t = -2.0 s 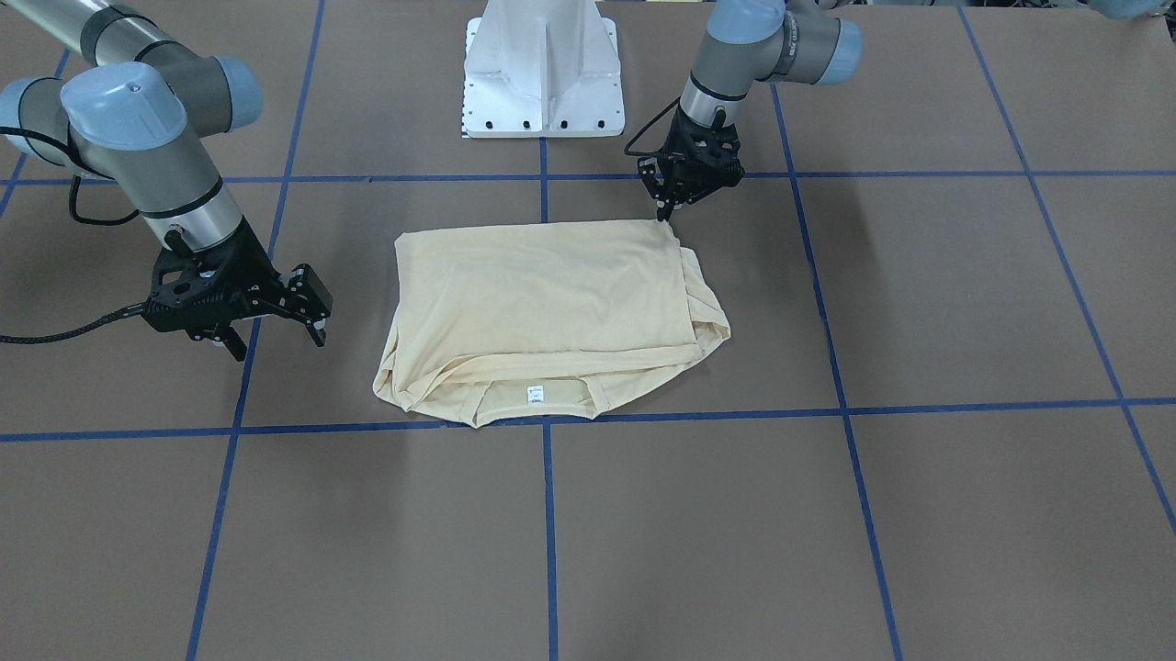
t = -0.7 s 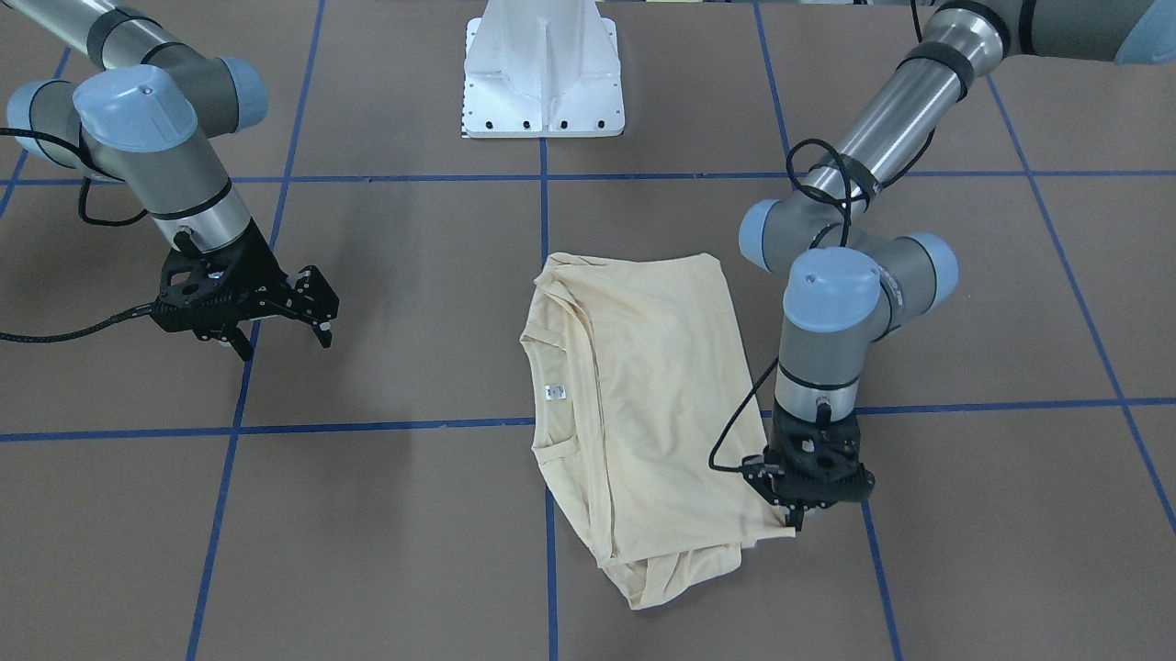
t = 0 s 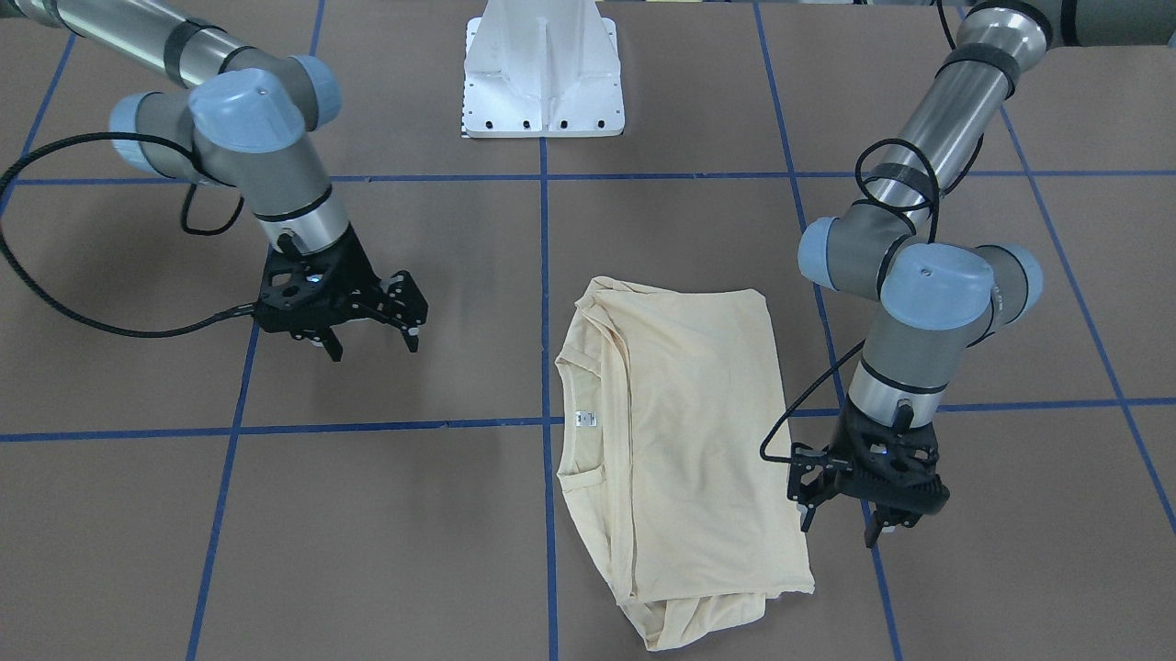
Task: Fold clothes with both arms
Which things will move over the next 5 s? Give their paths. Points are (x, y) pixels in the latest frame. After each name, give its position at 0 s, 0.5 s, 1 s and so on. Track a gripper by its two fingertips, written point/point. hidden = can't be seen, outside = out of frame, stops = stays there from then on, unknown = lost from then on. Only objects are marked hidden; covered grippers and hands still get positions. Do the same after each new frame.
cream T-shirt: (682, 454) (682, 454) (682, 454) (682, 454) (682, 454) (682, 454) (677, 450) (668, 445) (657, 438) (629, 421) (601, 404)
robot's left gripper: (859, 545)/(809, 533) (897, 496)/(818, 475) (904, 486)/(826, 465) stops
robot's right gripper: (410, 348)/(340, 357) (544, 354)/(482, 349) (578, 346)/(545, 342) (572, 356)/(544, 353) (570, 358)/(542, 355) (580, 356)/(553, 353) (577, 356)/(555, 354) (568, 354)/(567, 354) (519, 336)/(518, 336) (467, 304)/(466, 304) (473, 295)/(471, 295)

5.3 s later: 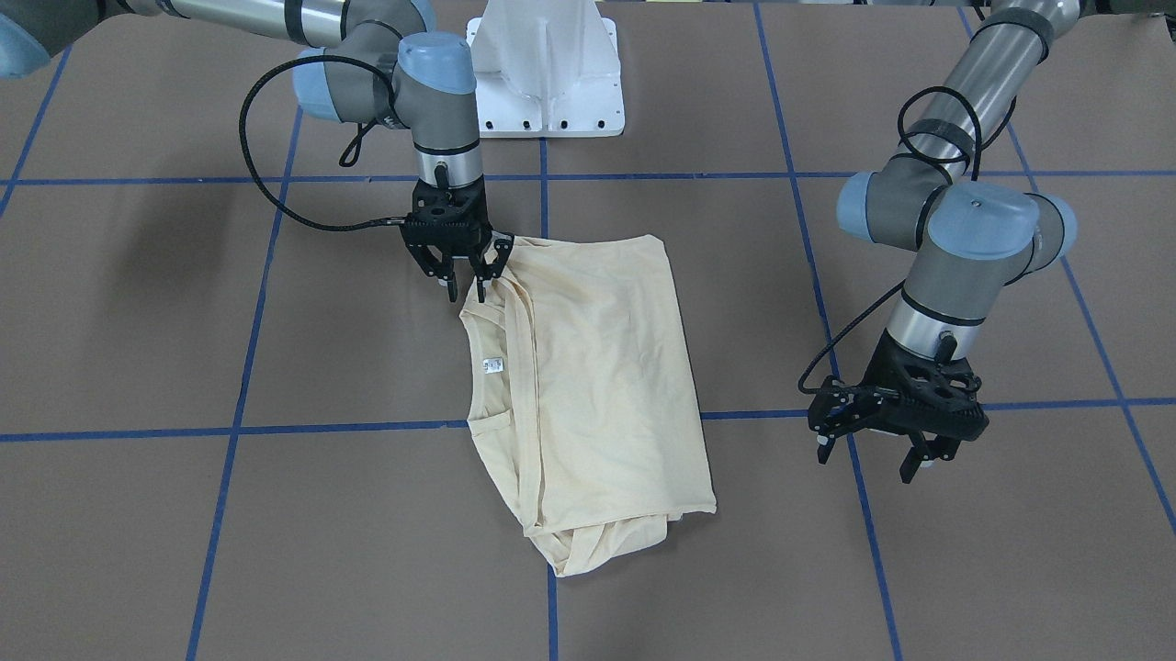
robot's right gripper: (479, 300)/(458, 300) (527, 308)/(463, 309) (552, 297)/(499, 303) (532, 300)/(500, 307) (526, 301)/(499, 308) (499, 299)/(498, 300) (462, 286)/(454, 288) (489, 285)/(440, 297) (509, 329)/(445, 340) (504, 346)/(441, 357) (496, 360)/(432, 371)

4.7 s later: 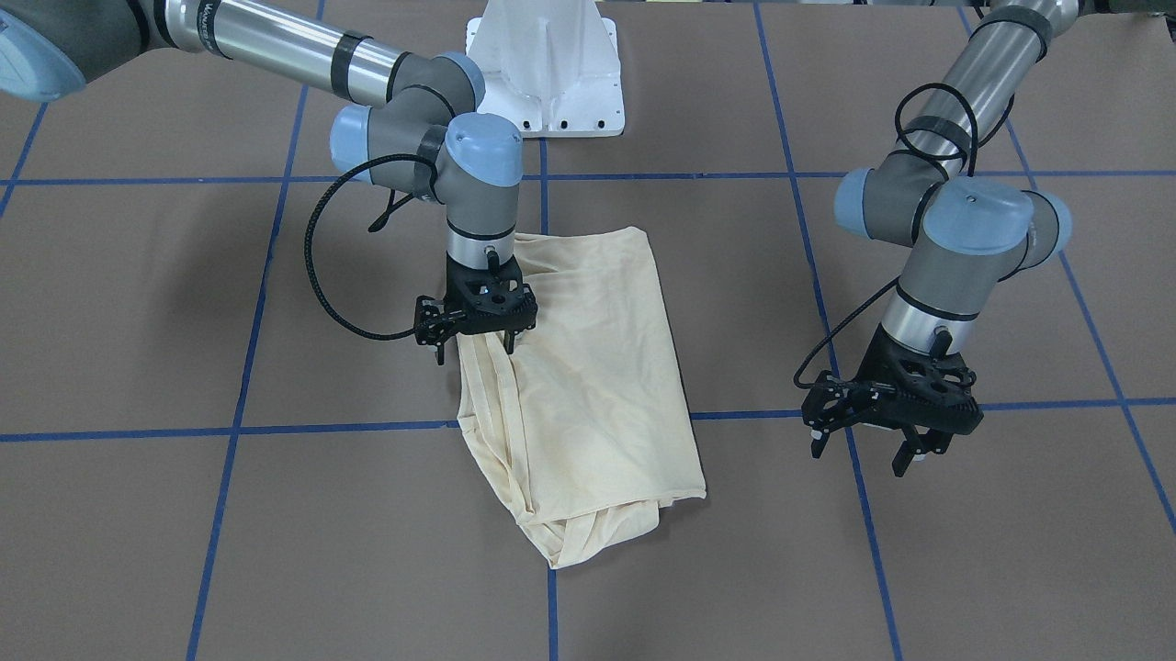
robot's left gripper: (892, 471)/(817, 454) (883, 468)/(809, 450) (881, 467)/(808, 449) (880, 467)/(807, 449) (879, 467)/(806, 448) (879, 467)/(806, 448) (876, 465)/(803, 447) (870, 463)/(798, 444) (796, 415)/(729, 398) (704, 299)/(643, 288) (670, 241)/(614, 237)
robot's right gripper: (504, 351)/(442, 361) (478, 371)/(413, 382) (426, 395)/(358, 407) (506, 413)/(435, 419) (529, 434)/(462, 436) (523, 434)/(457, 438) (488, 452)/(420, 458) (410, 475)/(336, 482) (430, 399)/(353, 410) (450, 313)/(381, 319) (462, 290)/(394, 295)

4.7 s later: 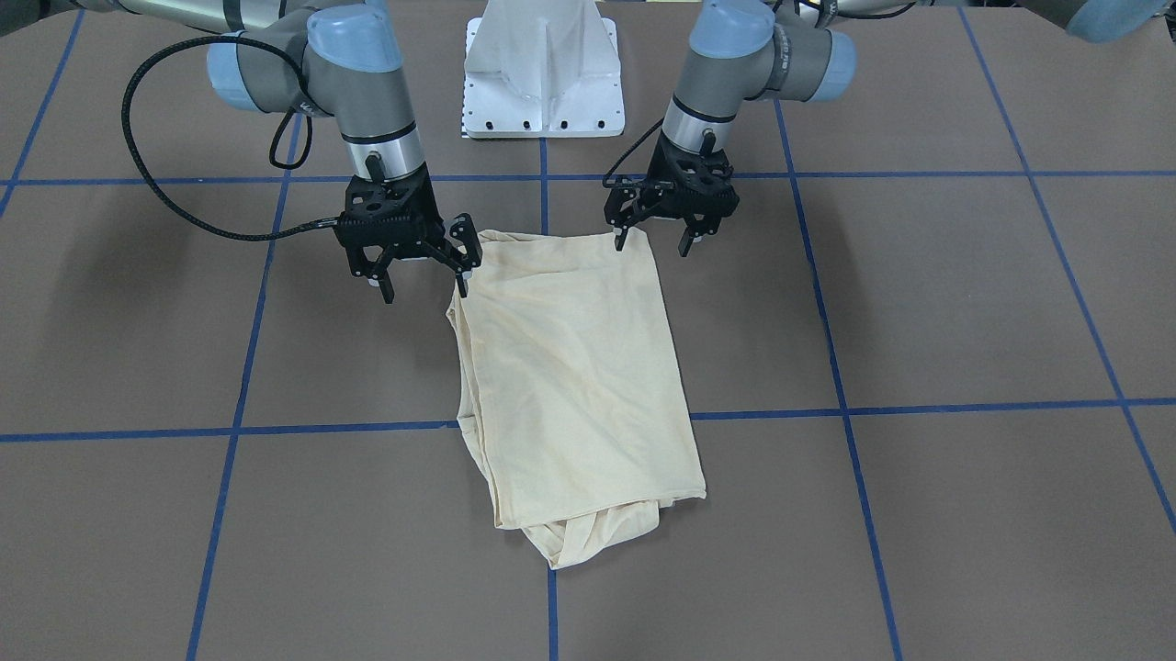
robot's left gripper: (680, 257)/(621, 251) (663, 243)/(620, 240) (654, 247)/(632, 246) (654, 249)/(631, 248) (649, 243)/(627, 242) (648, 243)/(626, 241) (649, 244)/(627, 243) (643, 243)/(632, 242) (632, 236)/(632, 236) stops
robot's right gripper: (461, 296)/(393, 301) (461, 289)/(394, 295) (461, 289)/(394, 294) (462, 289)/(395, 294) (462, 288)/(395, 294) (462, 288)/(395, 294) (463, 288)/(396, 294) (463, 287)/(396, 293) (470, 281)/(404, 287) (489, 263)/(433, 262) (496, 250)/(458, 244)

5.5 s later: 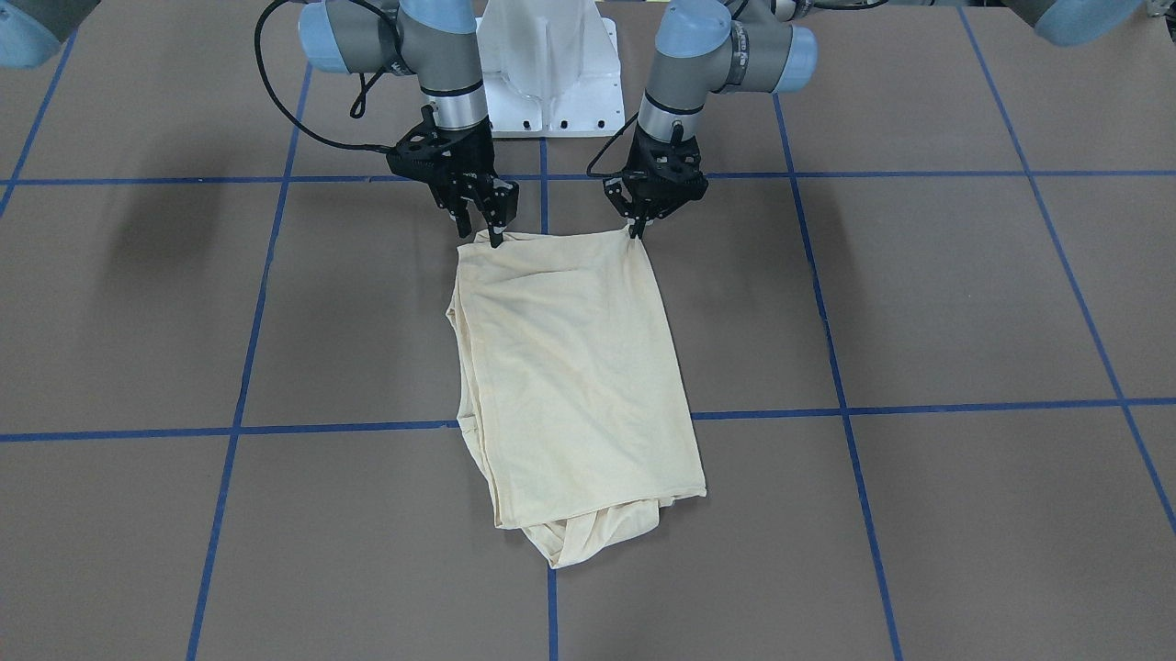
cream T-shirt: (575, 386) (575, 386) (575, 386) (575, 386) (575, 385) (574, 383) (564, 323) (553, 247) (554, 251) (558, 289) (562, 321)
robot's left gripper: (634, 237)/(634, 237) (633, 236)/(632, 236) (633, 236)/(632, 236) (633, 236)/(632, 236) (633, 236)/(632, 235) (630, 233)/(629, 233) (622, 177)/(621, 177) (631, 99)/(630, 99) (630, 111)/(629, 110) (636, 190)/(635, 190) (657, 281)/(655, 280)
robot's right gripper: (496, 245)/(467, 236) (499, 249)/(470, 239) (498, 250)/(475, 242) (505, 252)/(483, 245) (497, 250)/(491, 248) (494, 248)/(491, 247) (496, 171)/(494, 170) (481, 101)/(478, 101) (483, 115)/(480, 115) (483, 243)/(479, 243) (491, 315)/(488, 314)

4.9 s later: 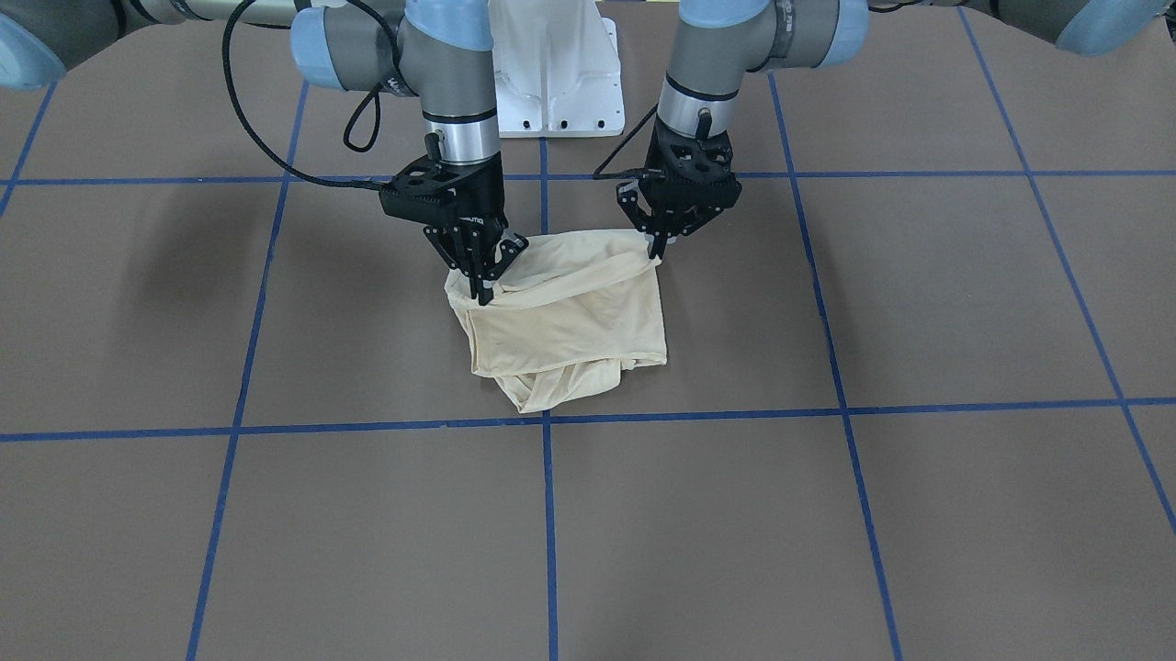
cream T-shirt: (560, 318) (565, 328) (569, 339) stops
robot's left gripper: (654, 255)/(653, 255) (666, 331)/(664, 331) (672, 359)/(671, 359) (677, 386)/(673, 385) (727, 394)/(675, 383) (837, 351)/(766, 329) (1096, 324)/(1010, 294) outside outside outside outside
robot's right gripper: (484, 302)/(481, 301) (507, 338)/(504, 337) (506, 356)/(503, 355) (499, 371)/(492, 369) (490, 382)/(438, 374) (345, 365)/(268, 367) (22, 347)/outside outside outside stops

